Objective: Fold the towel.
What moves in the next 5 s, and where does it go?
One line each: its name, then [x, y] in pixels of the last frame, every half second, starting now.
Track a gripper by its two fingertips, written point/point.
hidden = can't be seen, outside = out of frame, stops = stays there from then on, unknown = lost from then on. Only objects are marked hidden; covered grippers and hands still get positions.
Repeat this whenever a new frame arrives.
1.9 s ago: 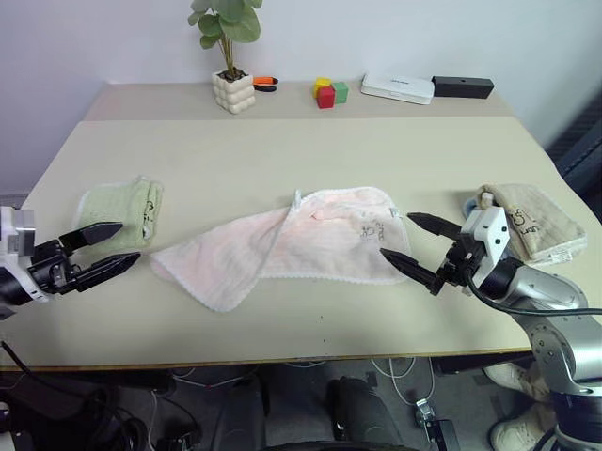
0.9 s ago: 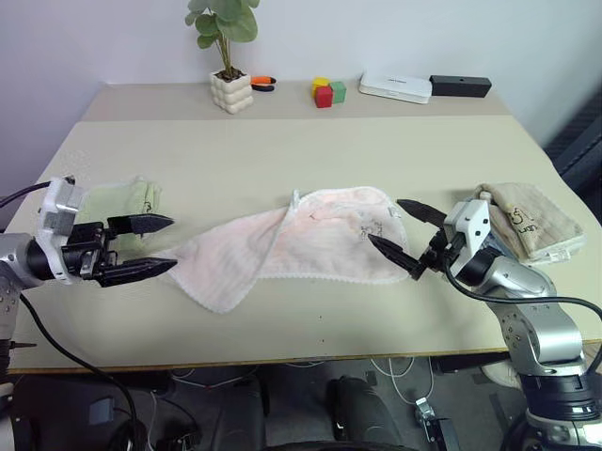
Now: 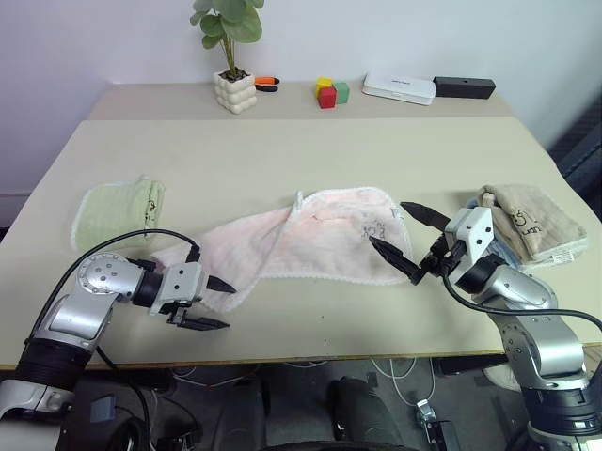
pink towel: [292, 243] [294, 241] [299, 242] [298, 242] [296, 242] [292, 208] [286, 167] [285, 181] [288, 218] [292, 235] [294, 244]
left gripper: [236, 291]/[230, 325] [227, 280]/[229, 288] [189, 274]/[196, 281] [197, 275]/[203, 282] [204, 276]/[211, 283] [183, 197]/[190, 201] [158, 102]/[165, 103] [156, 138]/[164, 141] [163, 200]/[171, 205] [159, 224]/[167, 230] [158, 236]/[166, 242]
right gripper: [400, 203]/[369, 237] [407, 192]/[374, 225] [397, 183]/[372, 195] [383, 186]/[368, 193] [370, 190]/[364, 192] [388, 153]/[383, 154] [408, 107]/[403, 109] [414, 142]/[407, 146] [412, 193]/[405, 201] [410, 219]/[399, 245] [402, 239]/[394, 272]

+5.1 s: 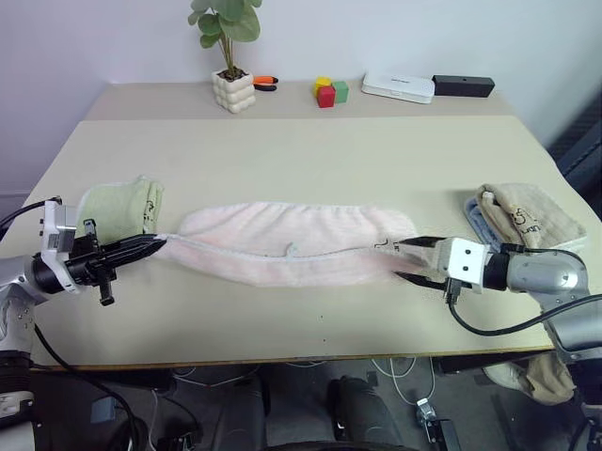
pink towel: [294, 244] [293, 248] [289, 265] [290, 266] [293, 259] [293, 255] stops
left gripper: [159, 235]/[167, 241] [158, 244]/[166, 250] [138, 283]/[147, 289] [143, 280]/[151, 286] [166, 241]/[173, 246] [172, 236]/[178, 241] [177, 230]/[187, 247] [182, 231]/[193, 261] [187, 243]/[198, 287] [193, 265]/[200, 308] [188, 279]/[191, 288]
right gripper: [399, 241]/[394, 272] [401, 259]/[399, 269] [419, 285]/[421, 294] [429, 267]/[429, 275] [420, 220]/[417, 228] [412, 217]/[408, 224] [413, 217]/[406, 233] [421, 221]/[412, 251] [427, 238]/[419, 281] [417, 238]/[408, 278] [418, 253]/[419, 261]

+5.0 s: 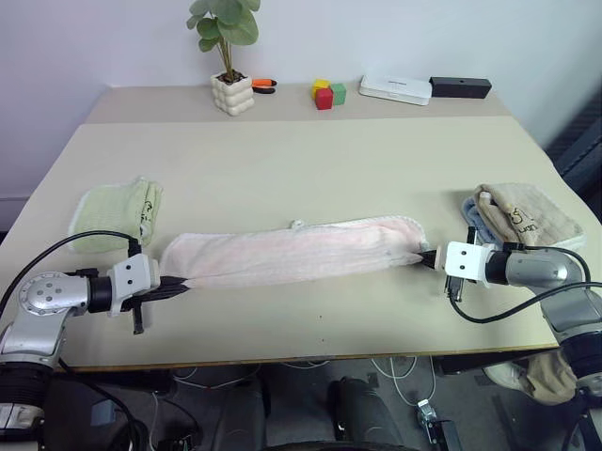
pink towel: [293, 254] [287, 263] [287, 269] stops
left gripper: [188, 279]/[191, 288] [176, 284]/[178, 292] [166, 286]/[165, 329] [196, 219]/[203, 221] [247, 211]/[251, 211] [219, 220]/[223, 220] [204, 213]/[208, 213] [229, 202]/[258, 212] [228, 220]/[239, 247] [205, 222]/[203, 251] [207, 229]/[203, 259]
right gripper: [418, 253]/[419, 261] [418, 276]/[419, 285] [417, 265]/[420, 315] [373, 199]/[368, 206] [329, 222]/[325, 224] [357, 226]/[352, 228] [390, 227]/[386, 229] [432, 183]/[390, 187] [435, 257]/[427, 241] [425, 293]/[418, 272] [438, 313]/[427, 293]

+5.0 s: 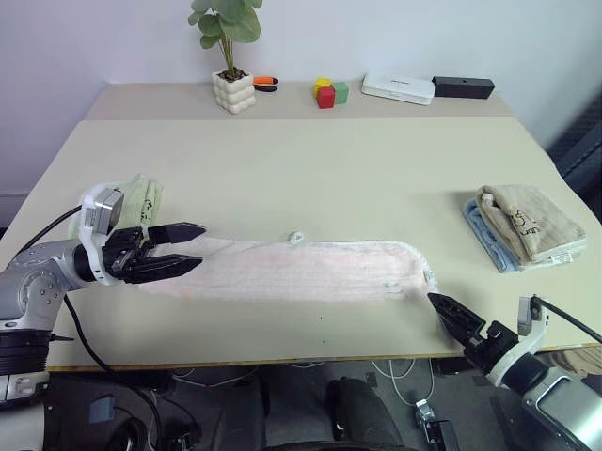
pink towel: [288, 270] [288, 270] [295, 268] [304, 265] [296, 265] [284, 265] [279, 266] [274, 266] stops
left gripper: [207, 229]/[203, 259] [204, 224]/[202, 255] [203, 223]/[203, 254] [202, 223]/[204, 254] [201, 222]/[203, 253] [200, 222]/[203, 253] [200, 222]/[204, 254] [199, 223]/[204, 254] [202, 222]/[207, 252] [204, 220]/[209, 250] [207, 218]/[212, 248]
right gripper: [438, 313]/[427, 293] [421, 298]/[411, 272] [425, 281]/[417, 263] [431, 264]/[429, 256] [400, 259]/[396, 252] [355, 259]/[350, 255] [321, 270]/[316, 270] [295, 278]/[289, 280] [293, 267]/[287, 270] [297, 249]/[292, 252] [302, 230]/[298, 234]

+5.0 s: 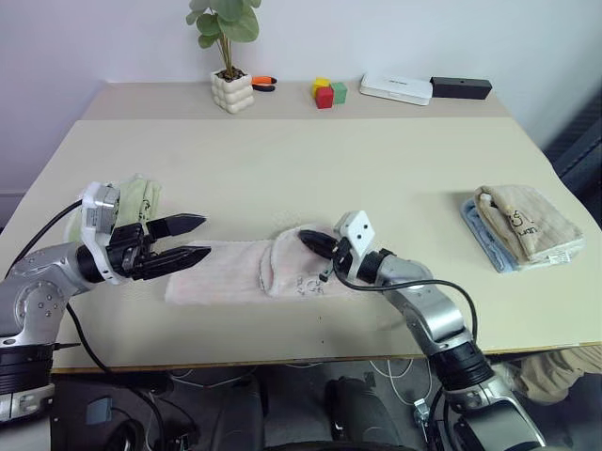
pink towel: [270, 268] [269, 269] [263, 271] [262, 272] [263, 272] [265, 271] [269, 268] [293, 262] [312, 261] [325, 261] [327, 261]
left gripper: [207, 218]/[212, 248] [193, 249]/[209, 251] [166, 260]/[179, 245] [166, 289]/[172, 268] [183, 315]/[184, 288] [187, 301]/[186, 280] [187, 292]/[190, 280] [234, 260]/[239, 252] [285, 255]/[290, 250] [338, 269]/[342, 270] [340, 257]/[349, 267]
right gripper: [302, 230]/[298, 234] [298, 242]/[294, 246] [293, 243]/[290, 247] [291, 246]/[288, 249] [291, 247]/[288, 251] [295, 242]/[287, 256] [325, 222]/[309, 262] [362, 216]/[349, 262] [391, 217]/[380, 264] [405, 214]/[391, 262] [403, 209]/[387, 257]

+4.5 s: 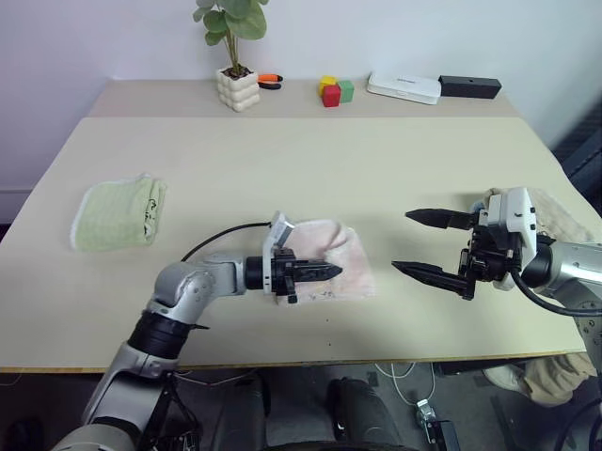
left gripper: [338, 269]/[342, 270] [340, 257]/[349, 267] [343, 246]/[356, 264] [329, 221]/[344, 239] [321, 214]/[325, 215] [322, 223]/[326, 224] [317, 224]/[322, 225] [311, 222]/[316, 224] [249, 205]/[271, 211] [255, 269]/[263, 259] [267, 272]/[277, 261]
right gripper: [405, 214]/[391, 262] [403, 209]/[387, 257] [400, 204]/[383, 251] [391, 192]/[374, 229] [345, 196]/[341, 199] [343, 224]/[339, 227] [353, 224]/[349, 227] [364, 213]/[359, 215] [373, 191]/[369, 195] [380, 192]/[377, 196] [404, 194]/[377, 226]

